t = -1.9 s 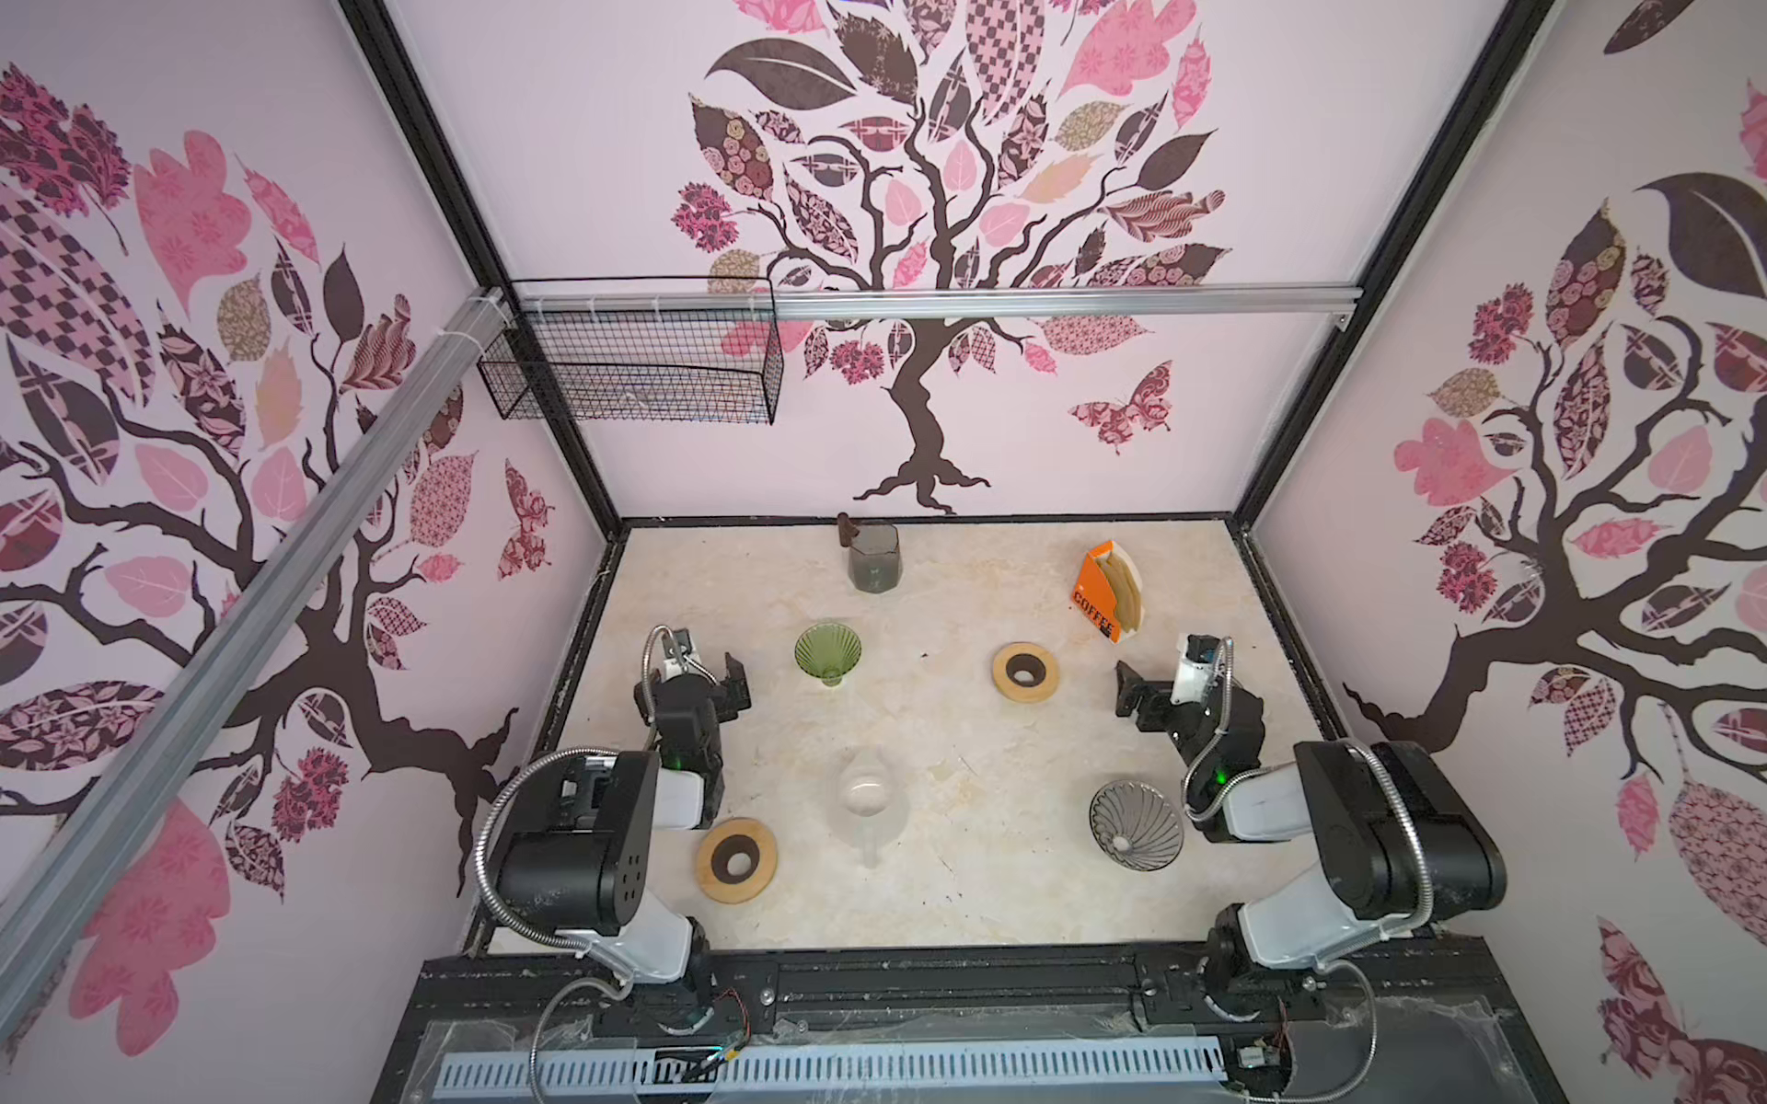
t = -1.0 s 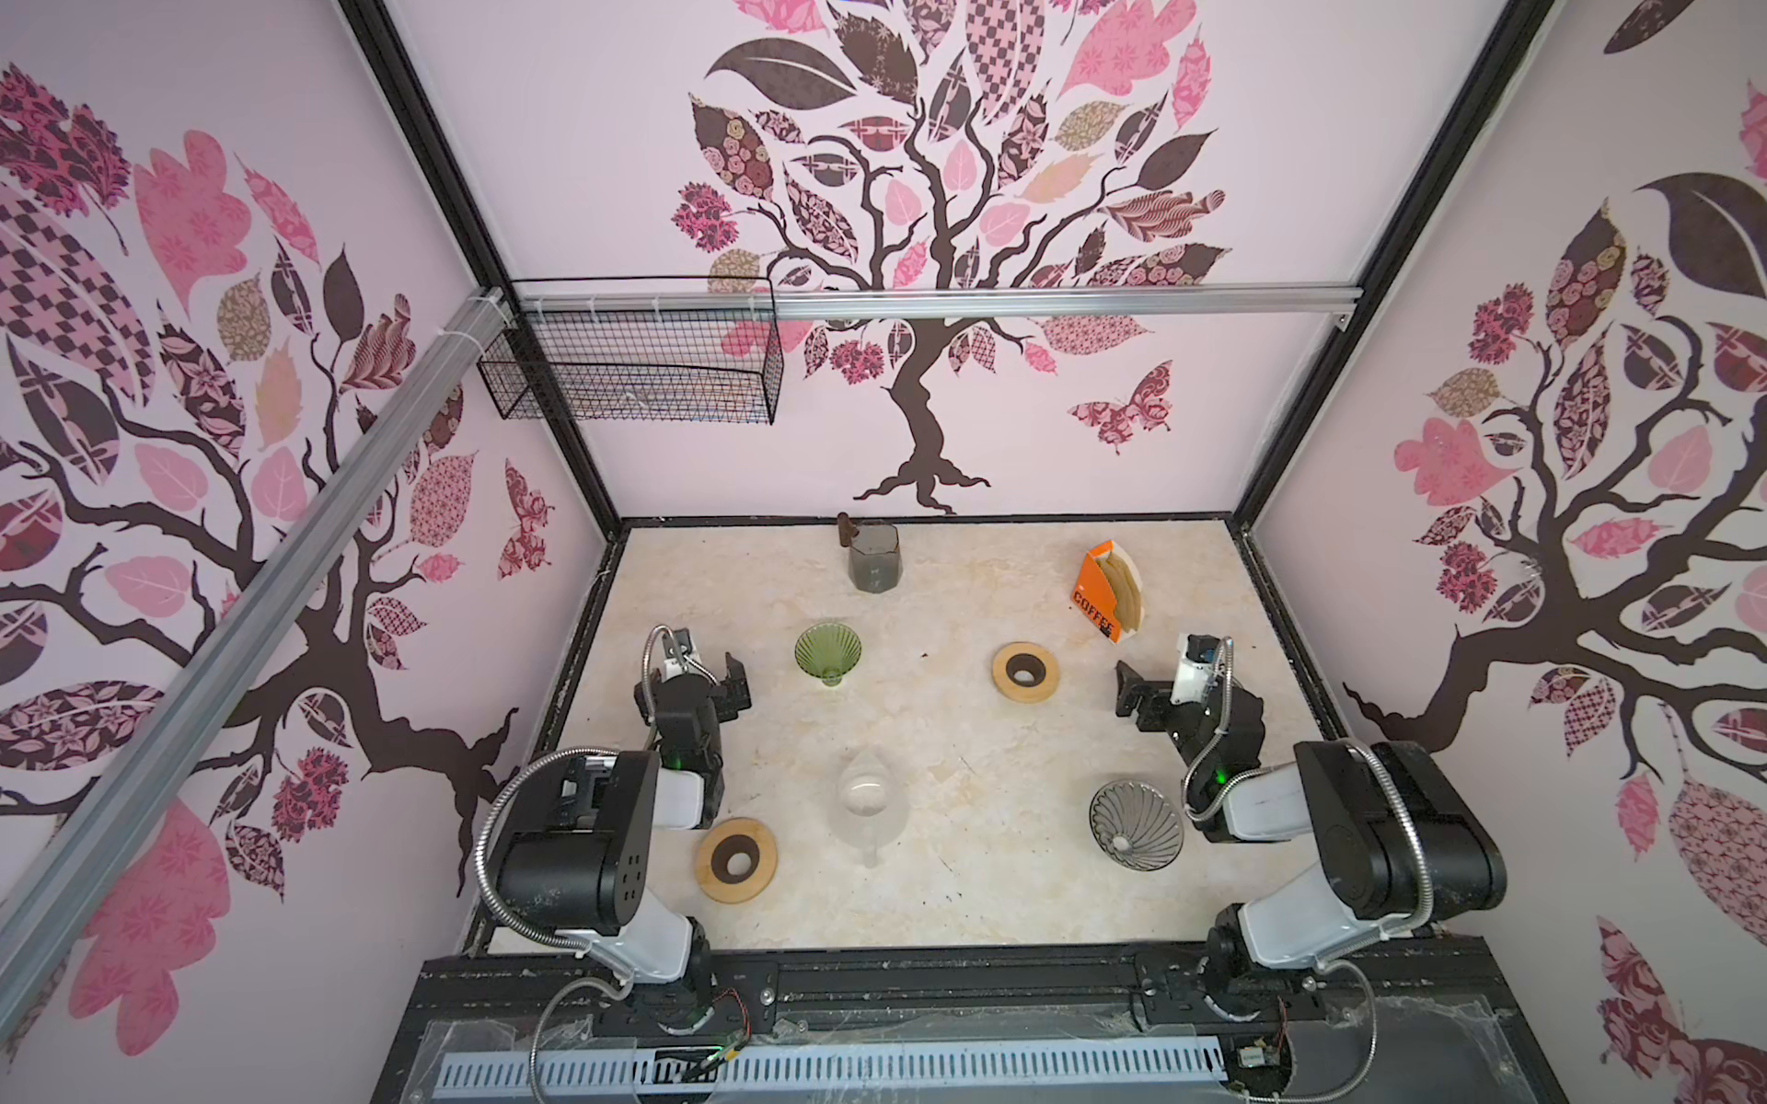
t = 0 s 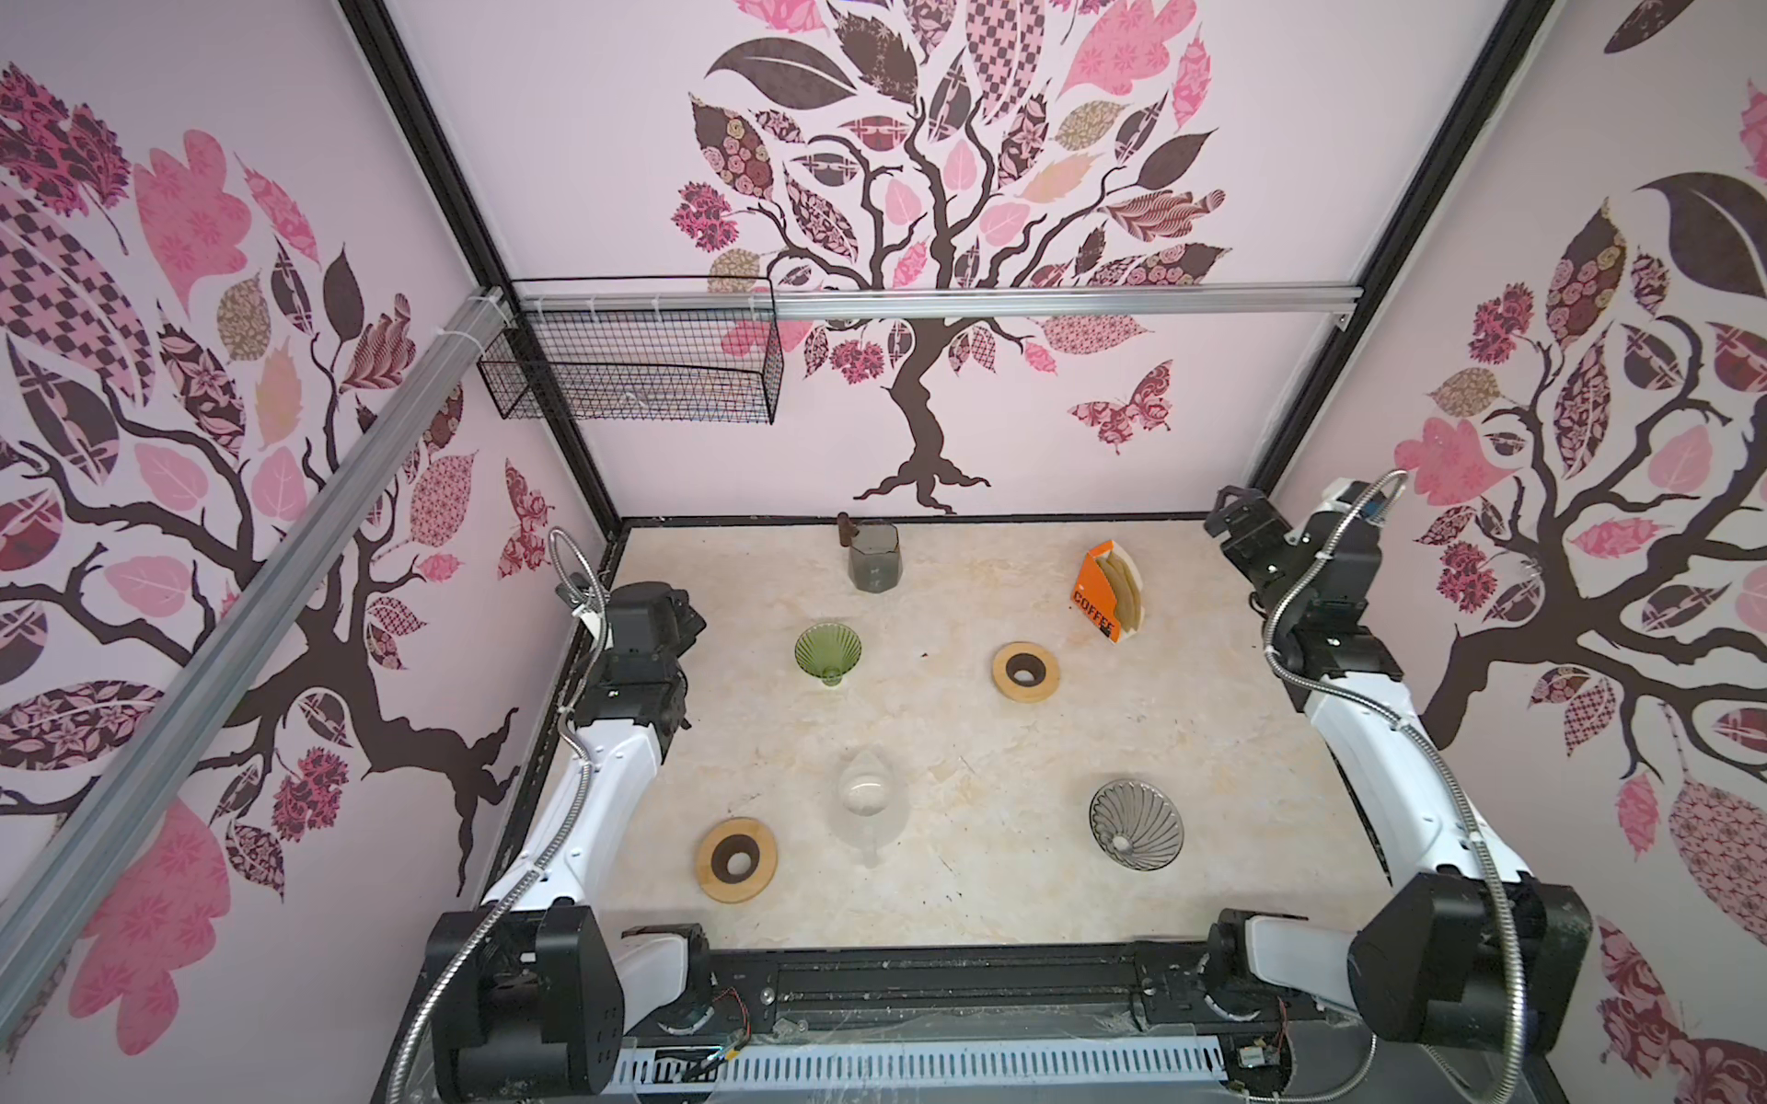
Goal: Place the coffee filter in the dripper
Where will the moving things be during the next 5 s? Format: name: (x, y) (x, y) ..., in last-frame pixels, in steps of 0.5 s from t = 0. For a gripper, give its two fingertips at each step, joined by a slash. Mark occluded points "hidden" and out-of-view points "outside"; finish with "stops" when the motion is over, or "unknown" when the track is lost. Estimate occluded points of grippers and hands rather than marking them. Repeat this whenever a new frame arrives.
clear glass carafe: (867, 800) (867, 800) (867, 800) (867, 800) (867, 800) (870, 800) (892, 770) (892, 754) stops
left gripper: (657, 604)/(701, 615) (715, 624)/(756, 654) (809, 693)/(828, 745) (857, 744)/(874, 787) (867, 770)/(879, 802) (870, 781)/(873, 798) (892, 751)/(894, 767) (892, 731)/(896, 757) (882, 700)/(896, 736) (808, 726)/(834, 760) (746, 804)/(763, 833)
right gripper: (1207, 527)/(1234, 489) (1140, 544)/(1182, 519) (1060, 671)/(1093, 643) (1054, 718)/(1083, 687) (1052, 743)/(1079, 710) (1049, 748)/(1077, 715) (1049, 745)/(1077, 712) stops

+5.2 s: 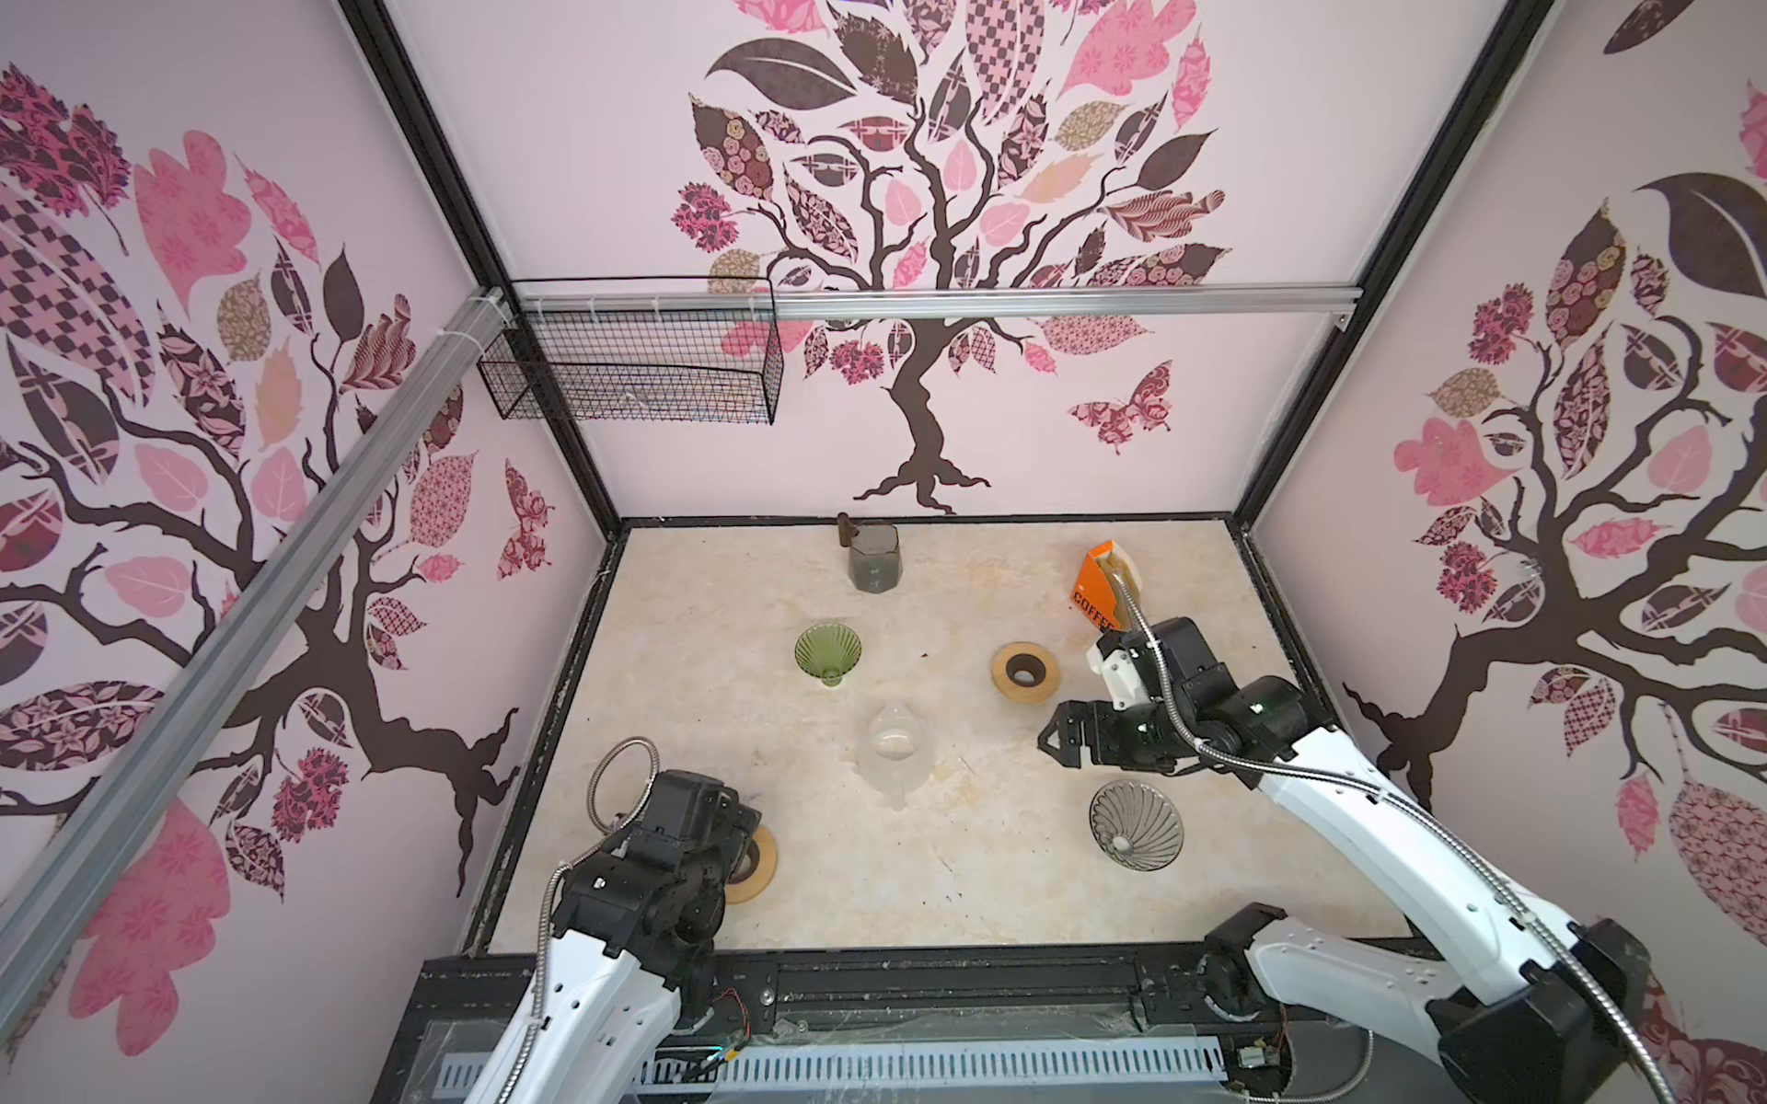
wooden ring holder: (734, 858) (734, 858) (737, 855) (742, 846) (745, 836) (748, 829) (748, 825) (747, 817) (743, 805) (743, 779) (746, 728)
left gripper: (732, 831)/(743, 858) (731, 841)/(735, 872) (731, 845)/(733, 872) (738, 837)/(736, 860) (745, 825)/(740, 845) (750, 818)/(745, 838) (753, 814)/(747, 833) (757, 806)/(751, 824) (757, 795)/(752, 810) (753, 772)/(748, 786) (748, 723)/(745, 737)

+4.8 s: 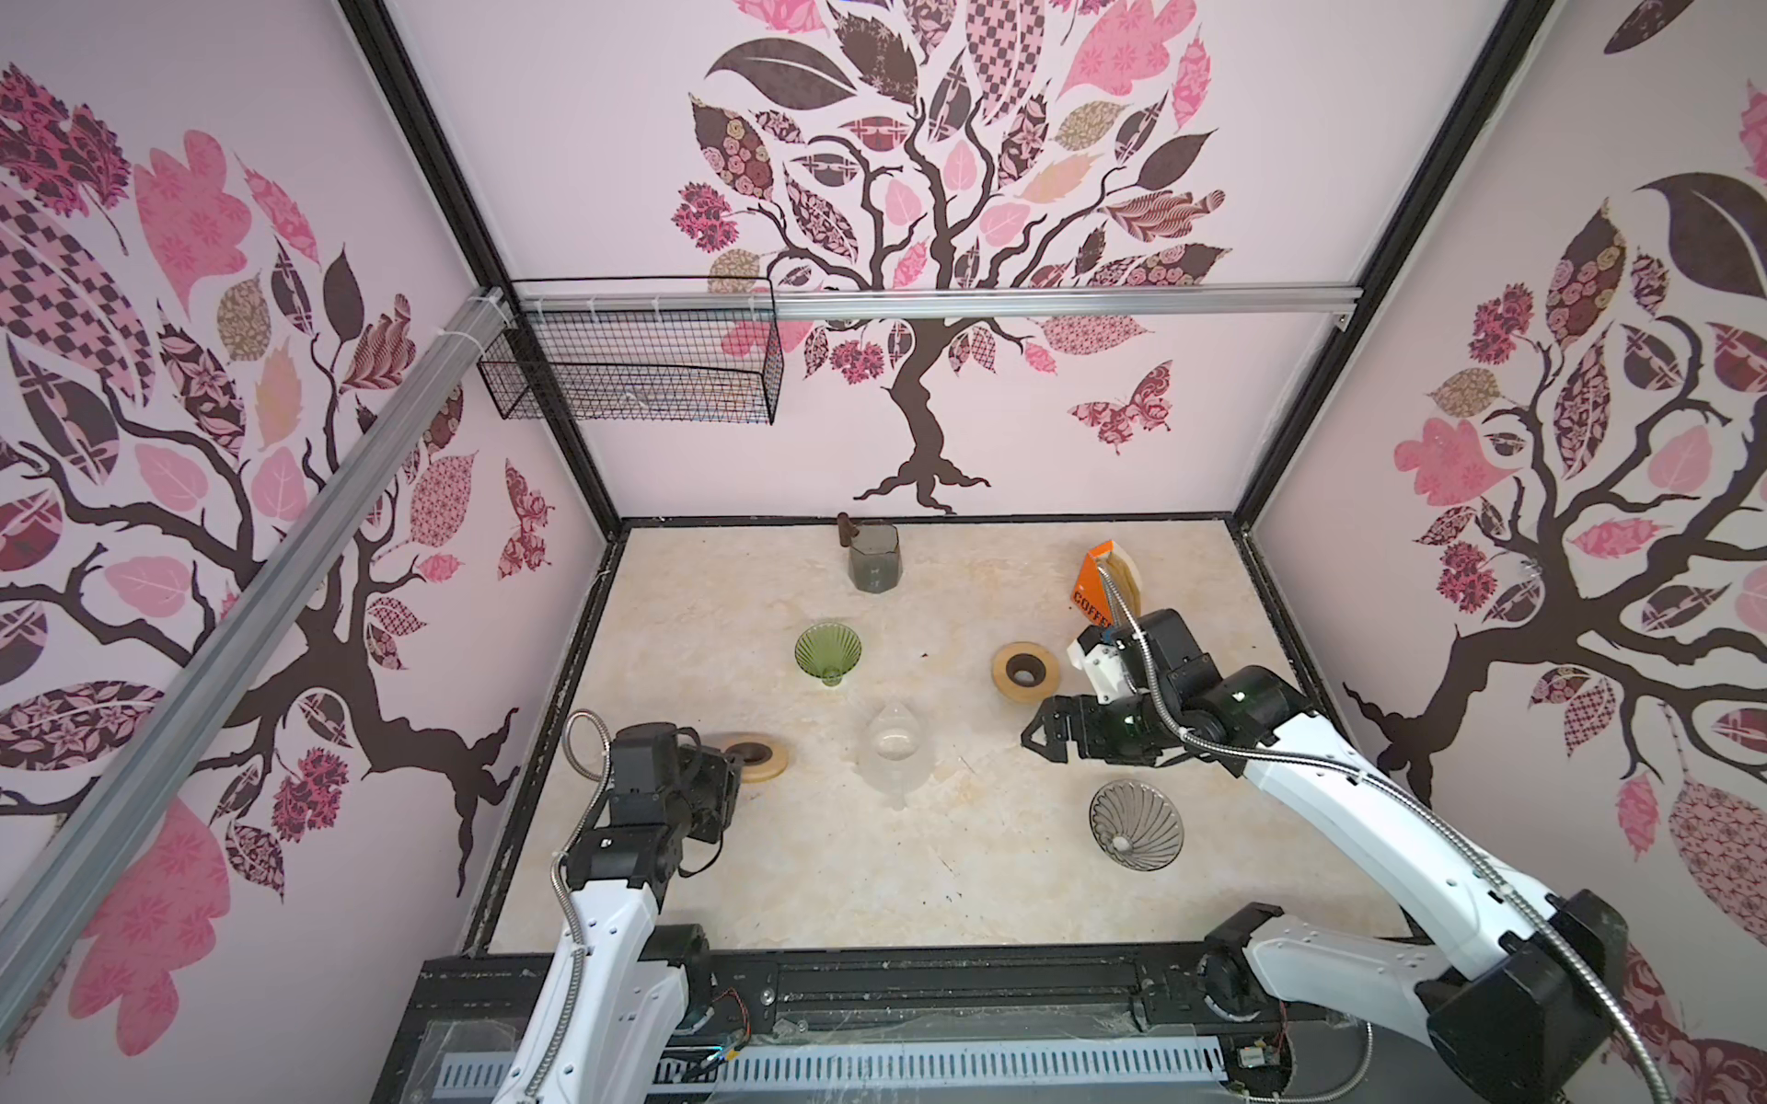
wooden ring holder: (748, 756) (743, 684) (776, 640) (873, 668) (900, 702) (899, 716) stops
left gripper: (751, 751)/(748, 765) (743, 682)/(740, 696) (773, 638)/(770, 651) (867, 660)/(864, 673) (897, 694)/(894, 708) (898, 706)/(895, 720) (893, 711)/(890, 725) stops
right gripper: (1019, 737)/(1046, 701) (1002, 720)/(1035, 684) (1024, 684)/(1063, 662) (1049, 704)/(1063, 693) (1038, 702)/(1052, 690) stops

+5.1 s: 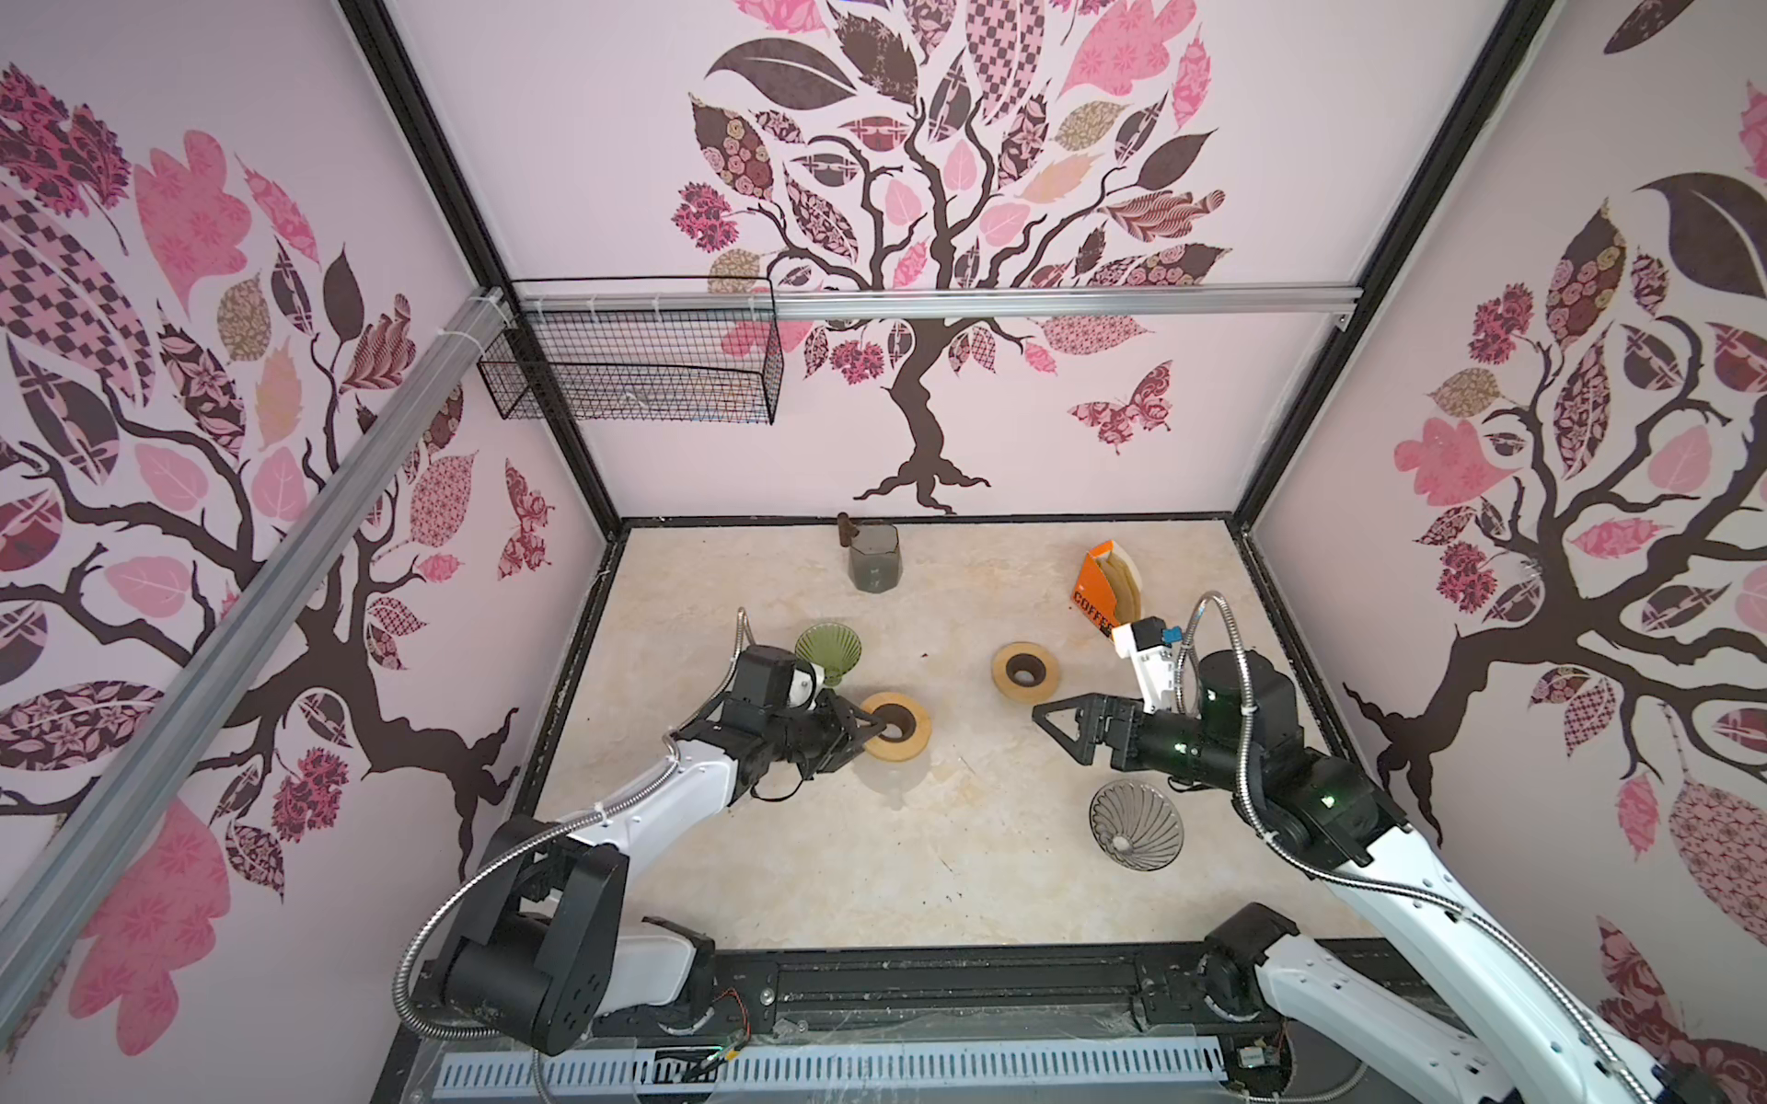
left gripper: (892, 718)/(886, 731) (886, 718)/(878, 734) (880, 718)/(869, 739) (871, 718)/(856, 741) (861, 719)/(844, 744) (852, 720)/(833, 747) (833, 681)/(817, 703) (799, 651)/(788, 676) (779, 641)/(764, 669) (792, 645)/(776, 677) (811, 650)/(794, 683)
right gripper: (1030, 712)/(1044, 701) (1030, 712)/(1044, 701) (1030, 714)/(1044, 703) (1030, 715)/(1042, 704) (1028, 715)/(1039, 705) (1025, 715)/(1036, 706) (997, 732)/(1006, 724) (1000, 734)/(1009, 726) (1018, 727)/(1026, 718) (1053, 689)/(1061, 679) (1073, 688)/(1082, 680)

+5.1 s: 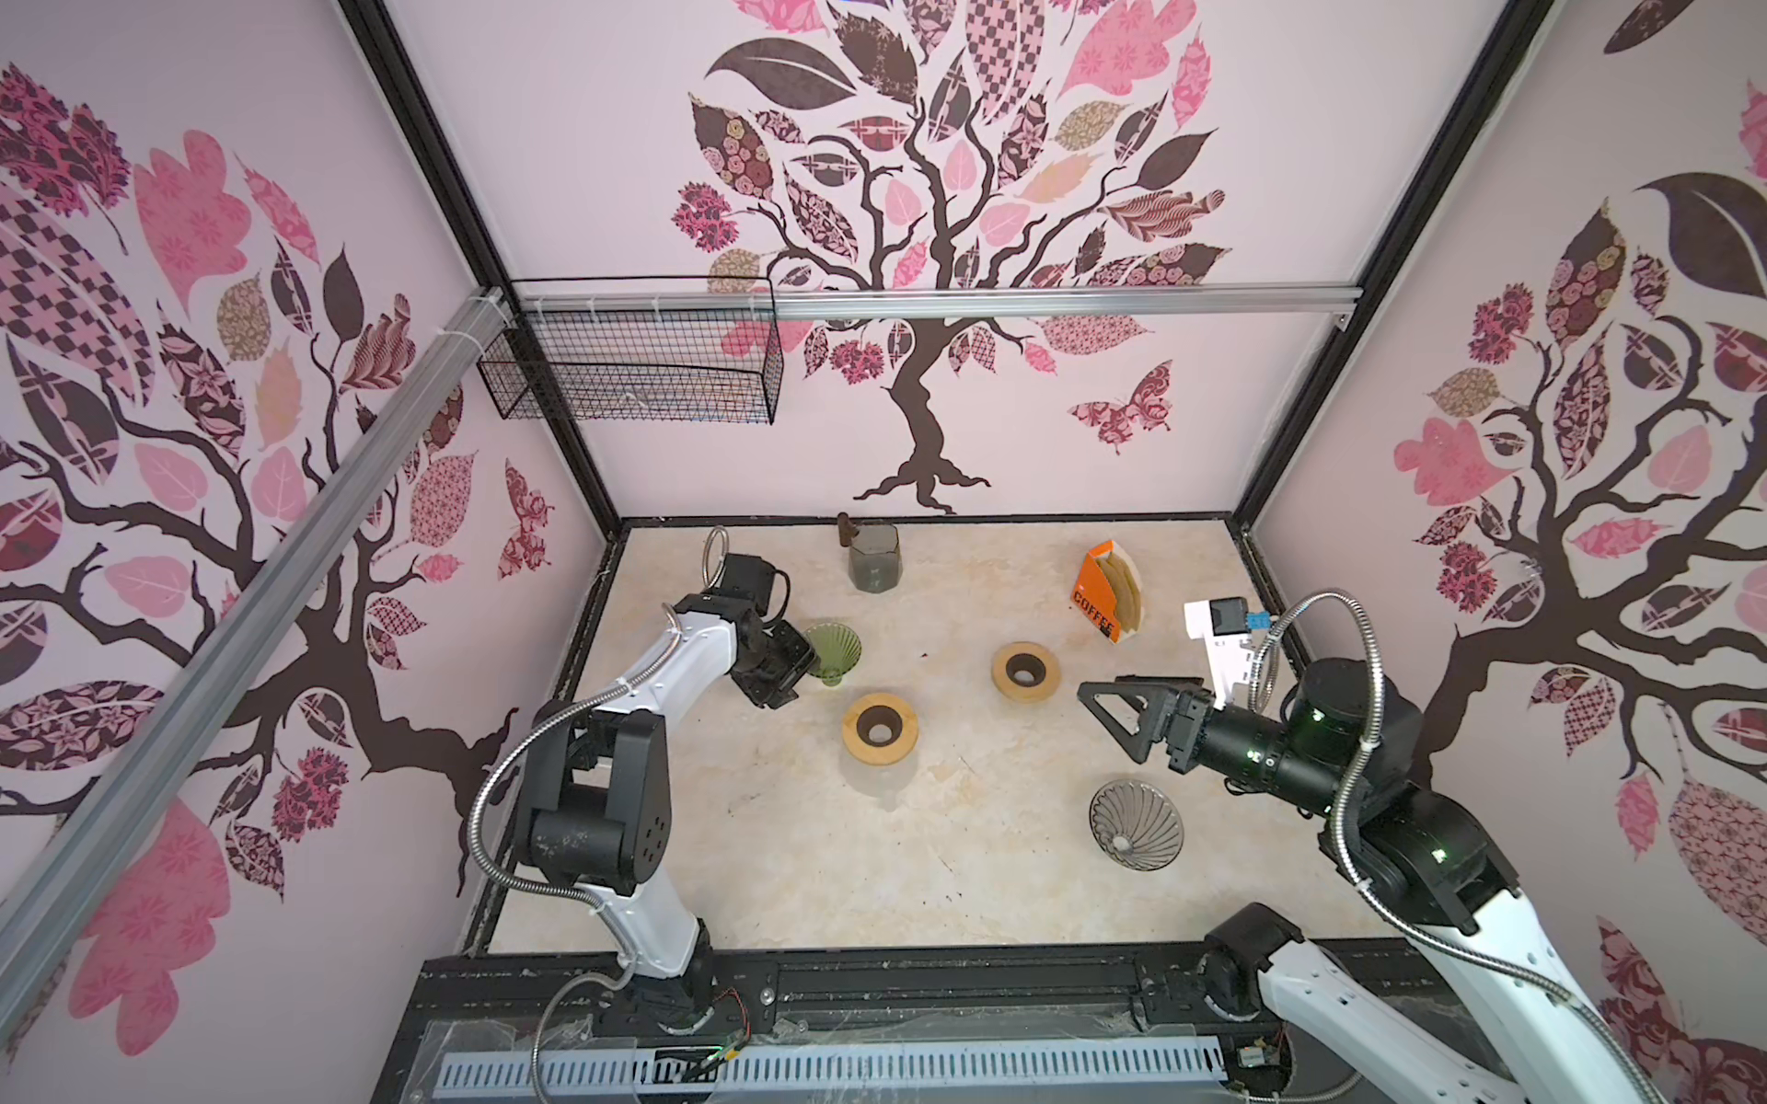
green ribbed dripper: (828, 651) (828, 651) (828, 651) (828, 651) (833, 656) (826, 638) (841, 634) (871, 652) (880, 675) (879, 687) (878, 699)
left gripper: (814, 651)/(798, 684) (817, 651)/(805, 680) (815, 651)/(808, 675) (817, 649)/(811, 669) (819, 653)/(814, 670) (806, 645)/(803, 660) (821, 645)/(817, 660) (848, 662)/(842, 676) (856, 683)/(850, 697) (856, 692)/(850, 706) (856, 702)/(850, 716)
right gripper: (1077, 690)/(1085, 682) (1072, 693)/(1083, 684) (1067, 693)/(1078, 684) (1066, 693)/(1077, 684) (1055, 686)/(1064, 676) (1034, 633)/(1046, 620) (1006, 543)/(1026, 524) (977, 543)/(1007, 514) (959, 618)/(990, 585) (949, 646)/(979, 613) (938, 673)/(969, 640)

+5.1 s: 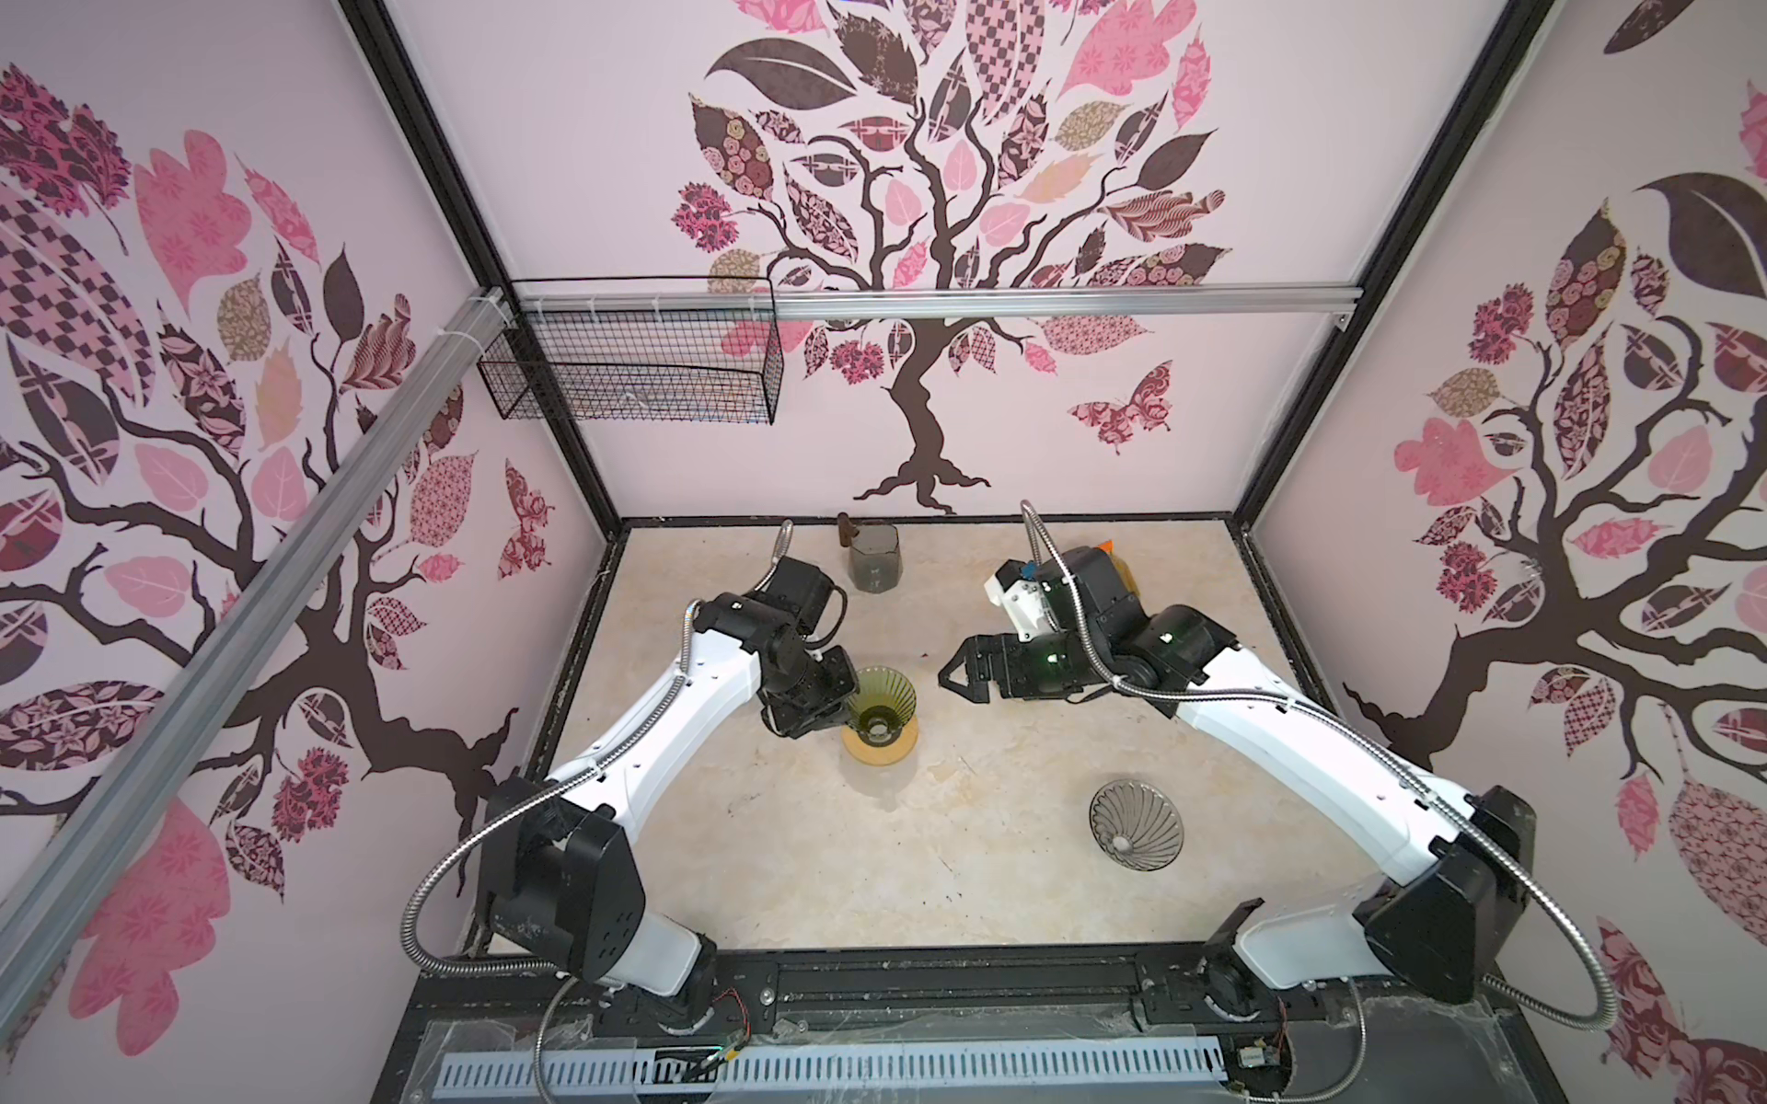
right gripper: (936, 679)/(966, 646) (920, 679)/(945, 649) (906, 682)/(923, 657) (904, 690)/(918, 673) stops

